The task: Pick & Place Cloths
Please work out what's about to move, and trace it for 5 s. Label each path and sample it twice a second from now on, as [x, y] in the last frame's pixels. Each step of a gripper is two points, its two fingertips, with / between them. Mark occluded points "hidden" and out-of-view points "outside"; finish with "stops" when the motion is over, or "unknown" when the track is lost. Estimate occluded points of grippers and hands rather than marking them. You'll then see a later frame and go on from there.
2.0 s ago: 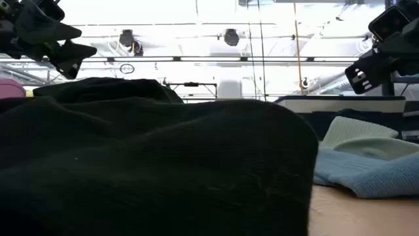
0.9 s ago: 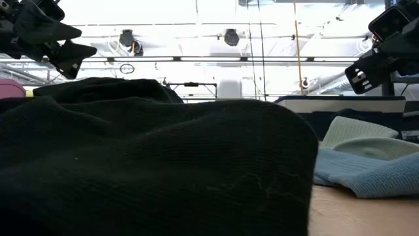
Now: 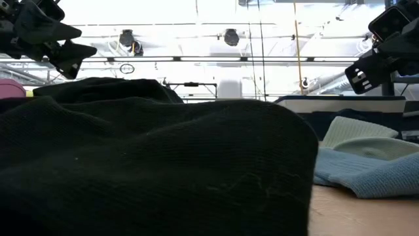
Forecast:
robot's left gripper: [96, 50]/[80, 33] [96, 50]/[80, 33] [96, 50]/[80, 33] [102, 50]/[90, 40] [107, 56]/[101, 50] [107, 48]/[100, 42] [106, 43]/[98, 39] [106, 44]/[98, 39] [106, 44]/[98, 39] [107, 47]/[100, 41] [107, 47]/[100, 41]
robot's right gripper: [378, 50]/[357, 64] [378, 50]/[357, 64] [378, 50]/[357, 64] [378, 48]/[356, 60] [373, 19]/[351, 32] [372, 2]/[350, 19] [366, 15]/[346, 32] [332, 36]/[320, 49] [301, 0]/[287, 9] [306, 56]/[296, 61] [366, 103]/[357, 106]

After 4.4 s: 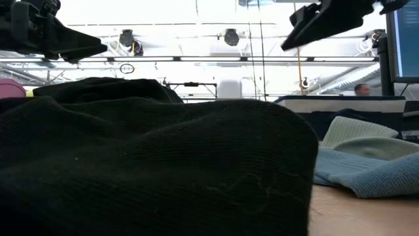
pale green sock: [363, 142] [364, 142] [365, 142] [365, 143] [369, 146] [349, 125] [241, 41] [194, 12] [187, 18] [179, 25] [180, 19]
robot's left gripper: [107, 47]/[100, 41] [107, 47]/[100, 41] [107, 47]/[101, 41] [107, 47]/[100, 41] [107, 49]/[100, 38] [106, 48]/[100, 30] outside outside outside outside outside
robot's right gripper: [296, 46]/[285, 50] [360, 96]/[350, 100] [366, 110]/[364, 111] [359, 143]/[362, 142] [376, 163]/[376, 163] [339, 105]/[339, 105] outside outside outside outside outside

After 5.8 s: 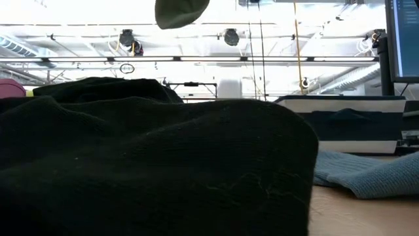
pale green sock: [180, 9] [158, 9] [138, 23] [129, 56] hidden hidden hidden hidden hidden hidden hidden
robot's left gripper: outside outside [146, 19]/[146, 19] [132, 58]/[132, 58] [127, 95]/[127, 95] [114, 116]/[115, 116] [110, 116]/[119, 117] [113, 112]/[126, 111] [121, 73]/[131, 70] [134, 42]/[139, 35] [137, 38]/[141, 31]
robot's right gripper: outside [230, 21]/[228, 26] [244, 45]/[240, 48] [263, 66]/[258, 68] [263, 67]/[258, 68] [263, 67]/[258, 69] [288, 75]/[277, 77] [316, 70]/[296, 71] [312, 111]/[294, 112] [316, 145]/[300, 144] [313, 191]/[299, 185]

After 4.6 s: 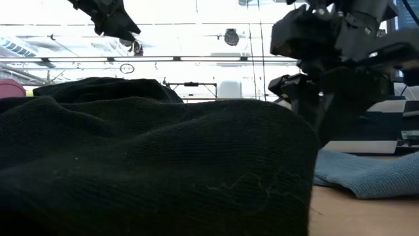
blue sock: [363, 174] [365, 170] [366, 165] [289, 105] [226, 47] [209, 18] [220, 26] [226, 35] [205, 41] [179, 41] hidden
robot's left gripper: [135, 40]/[140, 33] [137, 38]/[141, 31] [137, 38]/[141, 29] [147, 33]/[143, 18] [183, 12]/outside outside outside outside [205, 32]/[205, 32] [172, 13]/[173, 13] [139, 35]/[140, 35]
robot's right gripper: [313, 148]/[296, 147] [312, 191]/[300, 186] [298, 180]/[297, 180] [264, 71]/[264, 71] outside outside outside outside outside [239, 7]/[237, 10] [262, 44]/[258, 44]

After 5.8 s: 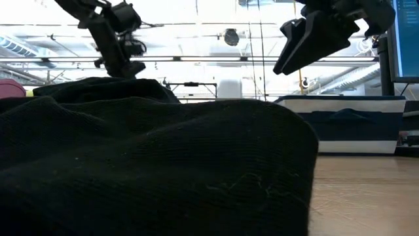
black sock: [156, 169] [156, 169] [156, 169] [156, 169] [156, 169] [156, 169] [155, 170] [150, 173] [145, 176] [131, 171] [133, 107]
robot's left gripper: [131, 89]/[132, 89] [132, 102]/[133, 102] [125, 98]/[133, 100] [126, 55]/[135, 48] [126, 21]/[126, 4] [126, 2]/outside [127, 5]/outside [127, 5]/outside [127, 5]/outside [127, 4]/outside [133, 9]/outside
robot's right gripper: [284, 72]/[276, 72] [283, 72]/[276, 73] [281, 70]/[274, 70] [275, 14]/[261, 23] outside [237, 48]/[206, 62] [229, 65]/[208, 88] [243, 31]/[215, 75] [204, 143]/[188, 151] [217, 200]/[212, 195] [231, 75]/[231, 75]

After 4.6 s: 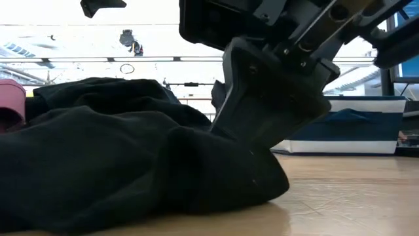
black sock: [128, 170] [127, 74] [128, 7] [143, 8] [154, 10] [144, 19] [132, 31] [117, 47] [113, 74] hidden hidden
robot's left gripper: [127, 5]/outside [135, 13]/outside outside outside outside [177, 5]/[176, 4] [157, 32]/[157, 32] [133, 54]/[134, 54] [124, 87]/[125, 87] [111, 114]/[111, 114] [109, 118]/[110, 119]
robot's right gripper: [221, 202]/[219, 200] [216, 20]/[216, 21] outside outside outside outside [252, 26]/[245, 32] [309, 17]/[293, 26] [330, 5]/[308, 16] [328, 6]/[307, 17] outside/[304, 12]

